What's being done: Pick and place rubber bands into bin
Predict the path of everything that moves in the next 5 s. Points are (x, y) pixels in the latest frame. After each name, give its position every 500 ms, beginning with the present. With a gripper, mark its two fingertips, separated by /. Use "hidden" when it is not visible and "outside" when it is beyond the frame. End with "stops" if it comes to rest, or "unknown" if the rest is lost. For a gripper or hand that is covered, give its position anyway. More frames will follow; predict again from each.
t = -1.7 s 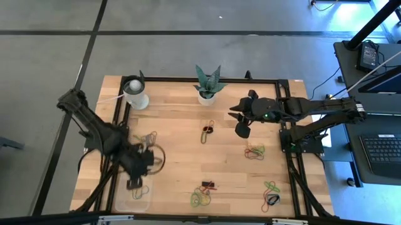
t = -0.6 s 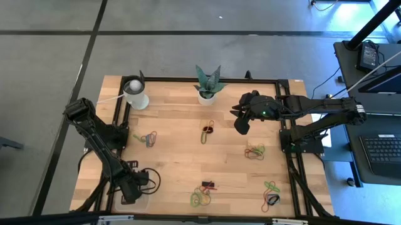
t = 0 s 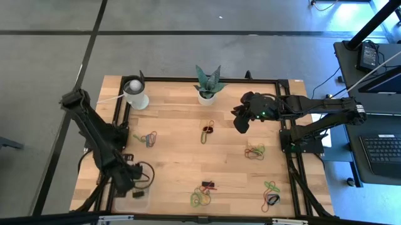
robot's left gripper: (129, 178)/(128, 183) (144, 162)/(143, 162) (177, 157)/(177, 157) (197, 156)/(197, 156) (208, 152)/(208, 154) (204, 160)/(204, 166) (195, 182)/(196, 187) (196, 188)/(198, 192) (195, 190)/(198, 193) (195, 193)/(195, 193) (204, 190)/(204, 190)
robot's right gripper: (231, 112)/(234, 109) (234, 120)/(236, 117) (251, 133)/(252, 129) (260, 133)/(261, 130) (263, 133)/(263, 130) (266, 133)/(267, 131) (271, 132)/(272, 130) (275, 130)/(276, 127) (278, 129)/(279, 126) stops

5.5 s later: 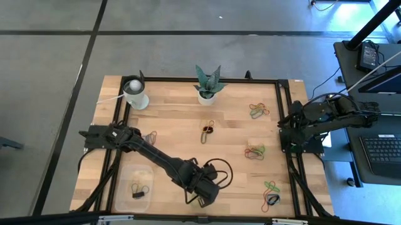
robot's left gripper: (203, 183)/(203, 183) (184, 183)/(184, 183) (165, 182)/(165, 182) (136, 175)/(136, 175) (136, 182)/(136, 182) (134, 181)/(134, 184) (144, 170)/(145, 173) (189, 155)/(189, 155) (213, 151)/(213, 152) (204, 149)/(204, 149) (204, 148)/(204, 148)
robot's right gripper: (277, 127)/(278, 124) (276, 127)/(276, 124) (273, 120)/(273, 118) (268, 115)/(269, 113) (259, 117)/(260, 115) (258, 117)/(260, 115) (258, 117)/(260, 115) (258, 120)/(260, 118) (259, 129)/(259, 129) (262, 152)/(262, 152) (274, 174)/(275, 173)

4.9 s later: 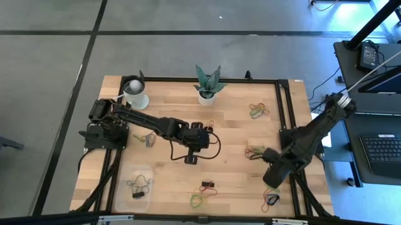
light green rubber band: (272, 187) (272, 187) hidden hidden hidden hidden (236, 139) (231, 136) (231, 136) (232, 137) hidden
robot's left gripper: (204, 148)/(204, 148) (205, 148)/(205, 148) (206, 148)/(206, 148) (206, 148)/(206, 148) (208, 147)/(208, 147) (227, 142)/(227, 147) (237, 133)/(237, 146) (237, 132)/(237, 144) (237, 140)/(237, 140) (232, 139)/(232, 139) (200, 136)/(200, 136)
robot's right gripper: (275, 173)/(275, 172) (268, 181)/(269, 178) (266, 183)/(269, 179) (265, 185)/(267, 181) (266, 178)/(266, 178) (255, 159)/(255, 159) (238, 139)/(238, 139) (232, 136)/(232, 136) (231, 136)/(231, 136) (236, 135)/(237, 128) (240, 135)/(241, 127)

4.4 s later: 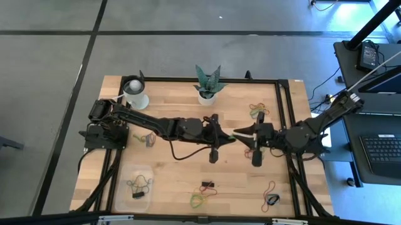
light green rubber band: (232, 137) hidden hidden hidden hidden hidden (133, 187) stops
robot's left gripper: (235, 140)/(235, 140) (210, 135)/(210, 135) (158, 157)/(158, 157) (135, 188)/(135, 188) (134, 183)/(137, 185) (131, 178)/(134, 181) (151, 142)/(151, 143) (177, 126)/(177, 126) (193, 125)/(193, 125) (194, 123)/(194, 123) (194, 122)/(194, 122)
robot's right gripper: (233, 136)/(234, 131) (240, 134)/(241, 126) (240, 135)/(242, 128) (241, 134)/(243, 127) (239, 127)/(242, 120) (239, 122)/(242, 116) (240, 131)/(244, 126) (262, 144)/(266, 139) (262, 152)/(263, 148) (258, 156)/(261, 151) (258, 156)/(261, 151)

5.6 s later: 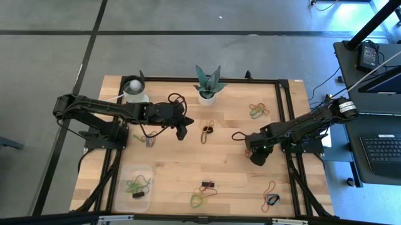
robot's left gripper: (194, 122)/(194, 122) (194, 124)/(194, 124) (192, 124)/(192, 124) (190, 122)/(190, 122) (190, 114)/(190, 114) stops
robot's right gripper: (262, 156)/(262, 156) (262, 148)/(262, 148) (260, 146)/(260, 146) (258, 144)/(258, 144) (256, 142)/(257, 141) (257, 142)/(257, 142) (252, 142)/(255, 140) (250, 150)/(252, 146) (250, 149)/(252, 146) (253, 148)/(253, 147) (250, 145)/(250, 145)

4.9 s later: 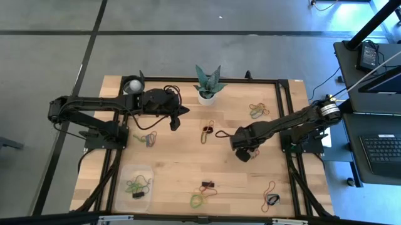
grey-green rubber band: hidden hidden hidden hidden hidden hidden (253, 149) (249, 152) (245, 154) stops
robot's left gripper: (189, 111)/(189, 111) (189, 111)/(189, 111) (189, 111)/(189, 111) (189, 111)/(189, 111) (189, 111)/(189, 111) (189, 111)/(189, 111) (189, 111)/(189, 111) (189, 111)/(189, 111) (189, 111)/(189, 111) (195, 106)/(196, 108) (212, 101)/(213, 114)
robot's right gripper: (250, 146)/(250, 146) (245, 148)/(247, 146) (246, 149)/(247, 146) (252, 149)/(252, 146) (250, 148)/(250, 148) (250, 147)/(250, 147) (262, 140)/(262, 140) (261, 146)/(261, 146) (260, 148)/(260, 148) (257, 146)/(257, 146) (248, 127)/(248, 127)

